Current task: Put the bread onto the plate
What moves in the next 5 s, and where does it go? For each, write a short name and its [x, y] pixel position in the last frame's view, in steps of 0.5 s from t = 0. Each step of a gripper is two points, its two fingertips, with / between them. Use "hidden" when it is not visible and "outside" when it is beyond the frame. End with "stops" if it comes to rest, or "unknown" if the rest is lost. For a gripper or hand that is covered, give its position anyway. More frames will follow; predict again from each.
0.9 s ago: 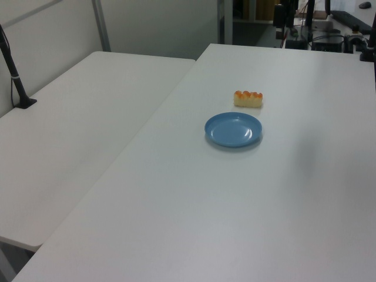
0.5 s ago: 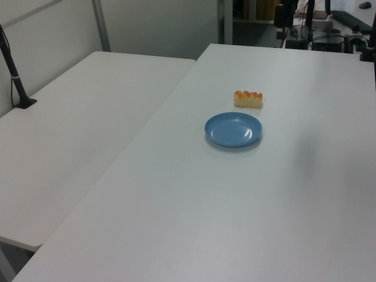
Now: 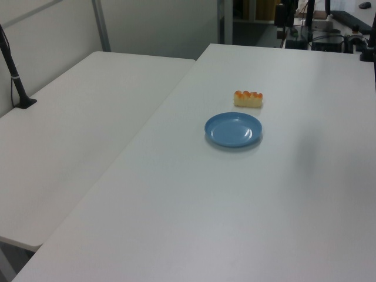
small bread loaf: [248, 99] [248, 99] [248, 99] [248, 99] [248, 99] [248, 99] [248, 99] [248, 99] [249, 98] [245, 93] [237, 102]
gripper: [289, 27]/[281, 38] [291, 25]/[284, 37] [287, 29]/[281, 40] [280, 37]/[274, 49] [274, 49]/[268, 61] [273, 57]/[267, 68] [270, 70]/[265, 82] [261, 83]/[254, 95] [255, 95]/[247, 105] [250, 95]/[246, 100] [240, 96]/[237, 102]

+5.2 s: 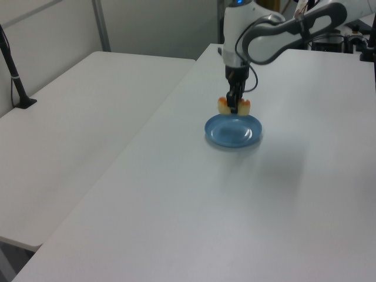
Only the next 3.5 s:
small bread loaf: [234, 106] [232, 121] [233, 127] stops
gripper: [238, 107]/[234, 113] [236, 123]/[232, 130] [238, 121]/[232, 132] [236, 109]/[228, 124] [247, 83]/[239, 96] [269, 51]/[261, 65] [279, 47]/[271, 60] [281, 47]/[272, 60]

